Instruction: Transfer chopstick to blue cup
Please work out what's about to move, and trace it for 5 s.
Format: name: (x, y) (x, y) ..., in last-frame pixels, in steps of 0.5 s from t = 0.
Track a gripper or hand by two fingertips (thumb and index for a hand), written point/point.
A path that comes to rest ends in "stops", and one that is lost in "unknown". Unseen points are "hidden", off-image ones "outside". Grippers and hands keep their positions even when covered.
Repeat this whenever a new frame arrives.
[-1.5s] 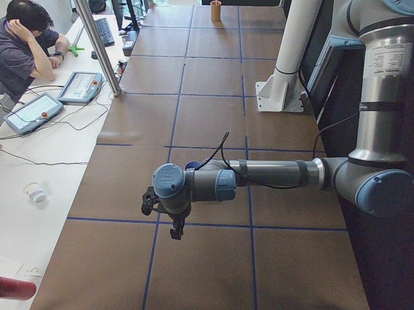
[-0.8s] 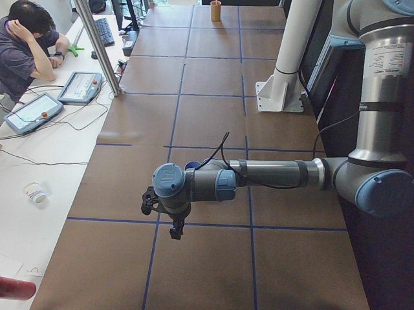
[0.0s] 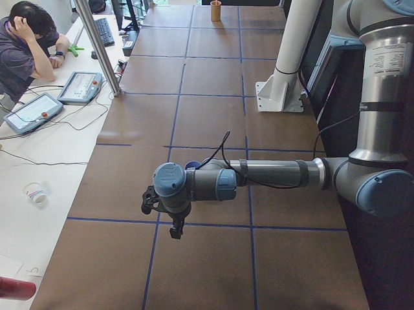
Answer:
blue cup: (193, 174) (193, 174) (193, 174) (193, 174) (193, 174) (193, 174) (196, 159) (200, 128) (205, 97) (205, 85) (204, 85)
hand on the left: (10, 26)/(14, 18) (13, 26)/(16, 18) (16, 26)/(18, 17) (19, 26)/(21, 17) (22, 26)/(25, 17) (26, 26)/(29, 17) (31, 29)/(34, 19) (39, 33)/(42, 25) (48, 37)/(49, 31) (50, 39)/(51, 31) (48, 35)/(49, 26)
robot's left gripper: (181, 233)/(187, 209) (180, 223)/(184, 199) (185, 198)/(187, 177) (192, 184)/(191, 165) (195, 187)/(194, 169) (198, 188)/(197, 171) (198, 179)/(198, 175) (196, 138)/(196, 138) (207, 95)/(207, 94) (208, 86)/(208, 86) (206, 89)/(206, 88)

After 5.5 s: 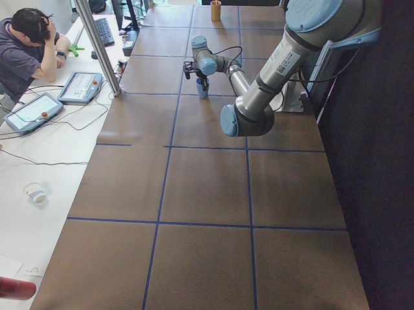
robot's left gripper: (206, 91)/(205, 90) (207, 93)/(205, 87) (208, 90)/(205, 78) (208, 87)/(204, 75) (203, 96)/(201, 84) (203, 99)/(202, 86) (204, 99)/(202, 87) (204, 100)/(203, 88) (205, 99)/(203, 86) stops
robot's right gripper: outside outside outside outside (214, 1)/outside (219, 0)/outside outside outside outside stops

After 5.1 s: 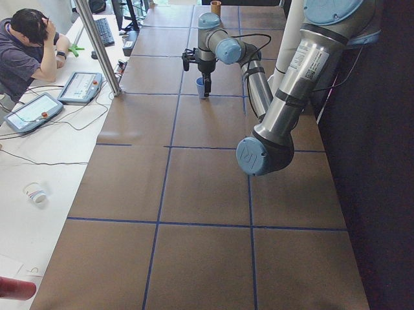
robot's right gripper: outside outside (222, 0)/outside outside outside outside outside outside outside outside outside

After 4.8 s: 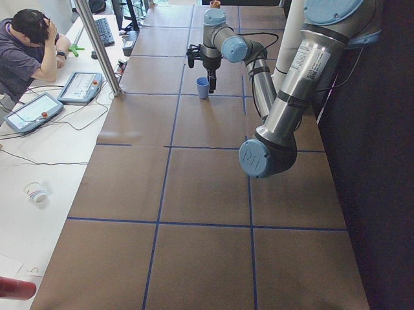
pink chopstick: hidden hidden hidden hidden (187, 19) (194, 39) (200, 57) (204, 65) (207, 73) (210, 80) (210, 80)
robot's left gripper: (211, 93)/(210, 80) (212, 92)/(210, 79) (210, 94)/(209, 80) (204, 103)/(204, 89) (188, 119)/(191, 106) (171, 145)/(177, 129) (168, 155)/(176, 138) (169, 155)/(176, 138) (168, 155)/(176, 138) (169, 156)/(176, 139) (167, 171)/(176, 152)
robot's right gripper: outside outside outside outside (192, 7)/(192, 7) (200, 28)/(201, 27) (208, 53)/(209, 52) (213, 62)/(213, 61) (214, 64)/(215, 63) (209, 62)/(212, 57) (198, 39)/(201, 33)

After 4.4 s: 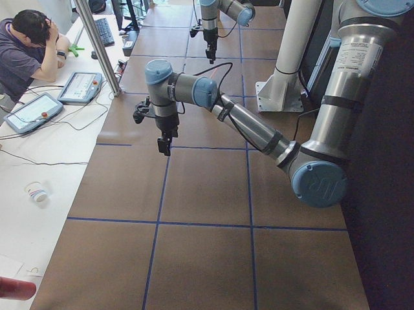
robot's left gripper: (169, 156)/(176, 139) (168, 167)/(176, 149) (170, 203)/(178, 181) (181, 225)/(189, 202) (185, 230)/(192, 207) (186, 232)/(193, 209) (186, 233)/(192, 209) (181, 233)/(185, 209) (178, 239)/(183, 215) (179, 232)/(184, 209) (183, 225)/(188, 202)
robot's right gripper: (211, 64)/(213, 59) (199, 43)/(203, 36) (196, 18)/(197, 12) (199, 1)/outside (206, 4)/(207, 0) stops

